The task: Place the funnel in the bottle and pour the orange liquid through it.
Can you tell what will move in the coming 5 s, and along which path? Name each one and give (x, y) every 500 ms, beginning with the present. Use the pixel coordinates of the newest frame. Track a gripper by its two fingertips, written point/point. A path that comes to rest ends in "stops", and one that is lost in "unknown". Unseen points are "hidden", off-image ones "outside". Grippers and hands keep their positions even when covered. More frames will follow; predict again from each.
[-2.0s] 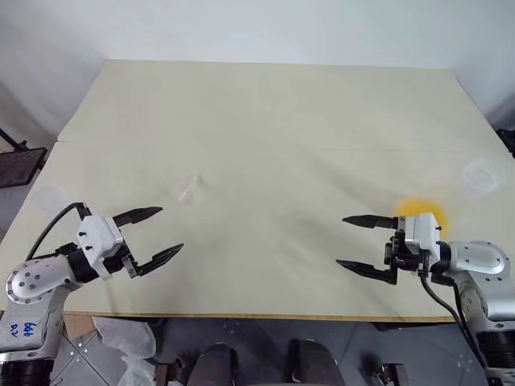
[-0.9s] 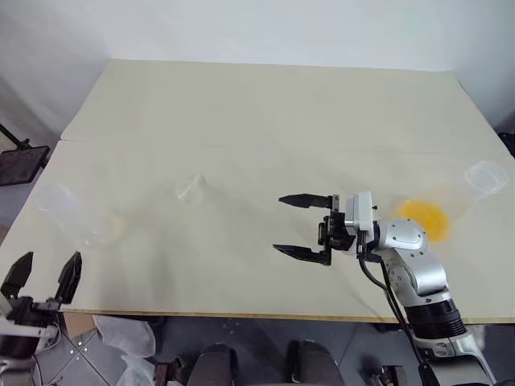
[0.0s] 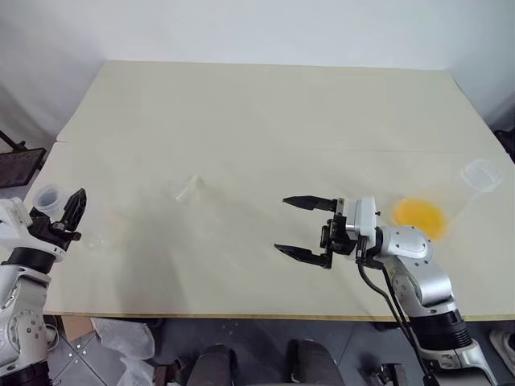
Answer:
small frosted plastic flask: (76, 219) (164, 193) (267, 193) (278, 197) stops
small clear funnel: (185, 190) (191, 189) hidden hidden hidden (180, 190) (181, 189) (182, 188) (184, 187) (201, 150) (270, 133)
left gripper: (43, 198)/(84, 188) (155, 166)/(184, 171) (281, 161)/(294, 186) (298, 160)/(307, 195) (279, 146)/(289, 182) (220, 137)/(235, 171) (197, 156)/(217, 179) (175, 176)/(200, 188) (179, 185)/(195, 187) (196, 149)/(199, 151) (266, 134)/(267, 140)
right gripper: (274, 244)/(282, 199) (305, 242)/(323, 200) (342, 244)/(371, 208) (339, 241)/(371, 207) (331, 236)/(361, 201) (317, 228)/(343, 191) (314, 234)/(335, 195) (310, 240)/(327, 199) (311, 247)/(327, 206) (326, 233)/(352, 195) (348, 222)/(386, 194)

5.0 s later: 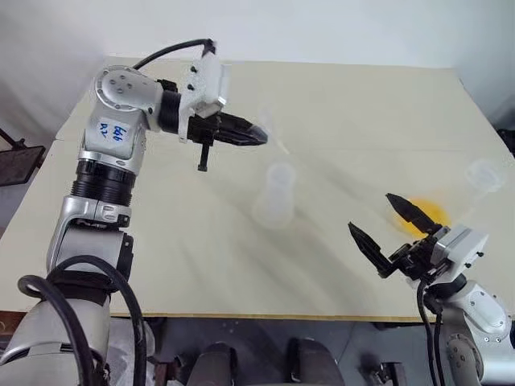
small clear funnel: (270, 133) (276, 153) (281, 151) (288, 150) (293, 174) (277, 155) (253, 136) (238, 148) (265, 168) (268, 150) (247, 139)
left gripper: (266, 134)/(267, 140) (268, 152)/(269, 159) (286, 133)/(278, 172) (267, 148)/(262, 188) (226, 153)/(232, 190) (197, 155)/(212, 185) (159, 170)/(181, 191) (158, 174)/(183, 191) (226, 155)/(246, 173) (233, 152)/(253, 169) (219, 147)/(241, 163)
right gripper: (348, 222)/(386, 194) (339, 224)/(377, 195) (336, 225)/(374, 196) (338, 228)/(375, 199) (356, 232)/(394, 203) (358, 230)/(395, 202) (358, 230)/(396, 202) (346, 224)/(382, 194) (340, 226)/(376, 196) stops

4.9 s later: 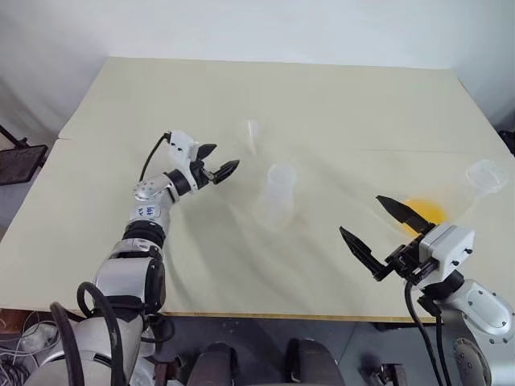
small clear funnel: (249, 134) (243, 159) (239, 167) (237, 165) (245, 130) (262, 131) (269, 142) (266, 130) (274, 146) (271, 127) (272, 133)
left gripper: (216, 145)/(239, 160) (229, 157)/(249, 173) (233, 164)/(251, 178) (235, 165)/(244, 172) (239, 135)/(242, 139) (253, 132)/(254, 137) (259, 142)/(259, 147) (256, 127)/(256, 133) (265, 142)/(265, 147) (261, 124)/(261, 130) (265, 127)/(261, 139)
right gripper: (340, 226)/(377, 195) (337, 227)/(373, 197) (336, 228)/(373, 197) (336, 229)/(372, 198) (348, 230)/(387, 200) (353, 231)/(396, 202) (349, 231)/(393, 203) (343, 230)/(386, 203) (342, 229)/(384, 202) (341, 226)/(383, 199) (339, 221)/(382, 195)

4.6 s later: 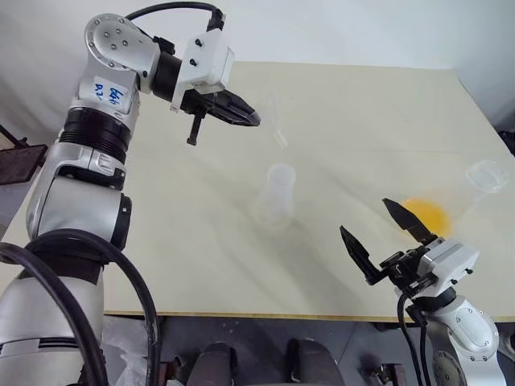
small clear funnel: (270, 121) (272, 136) (275, 151) (277, 162) (278, 165) stops
large clear conical flask: (447, 201) (447, 201) (447, 201) (447, 201) (447, 201) (447, 201) (447, 201) (447, 201) (443, 197) (423, 176) (395, 145)
left gripper: (259, 119)/(259, 125) (266, 129)/(262, 143) (273, 139)/(264, 161) (274, 144)/(262, 179) (248, 157)/(248, 192) (229, 173)/(239, 208) (238, 181)/(247, 218) (237, 183)/(248, 221) (236, 180)/(247, 218) (235, 176)/(246, 214) (232, 172)/(246, 208)
right gripper: (340, 225)/(383, 199) (339, 221)/(382, 194) (338, 216)/(381, 189) (347, 215)/(391, 189) (399, 226)/(448, 208) (461, 245)/(513, 236) (464, 215)/(510, 212) (457, 181)/(496, 183) (438, 170)/(480, 175) (413, 147)/(452, 147) (373, 125)/(404, 125)

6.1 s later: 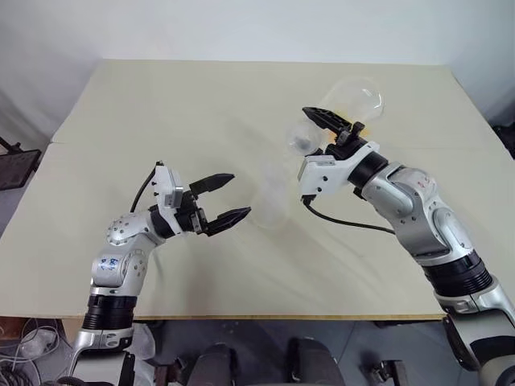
large clear conical flask: (340, 112) (338, 104) (335, 97) (332, 91) (331, 90) (332, 89) (329, 84) (327, 80) (327, 80) (334, 76) (335, 71)
left gripper: (234, 175)/(251, 208) (238, 171)/(254, 205) (240, 171)/(257, 206) (242, 171)/(258, 207) (242, 170)/(258, 207) stops
right gripper: (303, 108)/(299, 142) (297, 104)/(296, 139) (292, 101)/(294, 136) (287, 99)/(292, 134) (285, 102)/(290, 136) (285, 104)/(290, 138) (282, 102)/(288, 136) (279, 101)/(287, 135) (280, 101)/(288, 135) (284, 99)/(292, 132) (284, 96)/(293, 130)

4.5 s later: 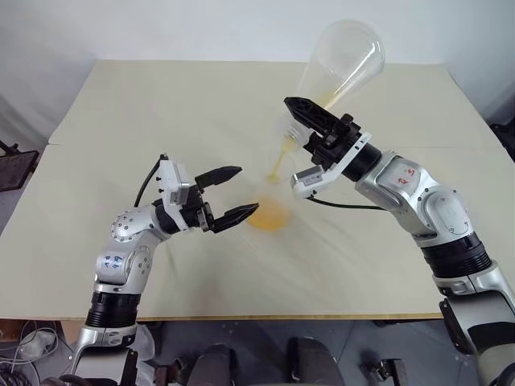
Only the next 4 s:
small frosted plastic flask: (270, 197) (270, 197) (270, 197) (270, 197) (270, 197) (270, 197) (273, 197) (277, 198) (281, 199)
small clear funnel: (274, 166) (274, 166) (274, 166) (274, 166) (274, 166) (274, 166) (277, 166) (282, 167) (286, 167)
large clear conical flask: (334, 76) (335, 71) (333, 72) (349, 95) (395, 134) (441, 174) (455, 188) (461, 194) (465, 198)
left gripper: (242, 168)/(259, 204) (242, 167)/(259, 202) (241, 165)/(259, 201) (239, 164)/(258, 199) (238, 162)/(257, 197) (238, 160)/(257, 195) (228, 164)/(245, 200) (212, 173)/(228, 210) (196, 187)/(210, 225)
right gripper: (284, 99)/(292, 132) (284, 96)/(293, 130) (283, 96)/(292, 130) (308, 107)/(320, 136) (371, 127)/(395, 143) (434, 146)/(469, 151) (424, 171)/(464, 163) (389, 199)/(416, 172) (356, 242)/(371, 200)

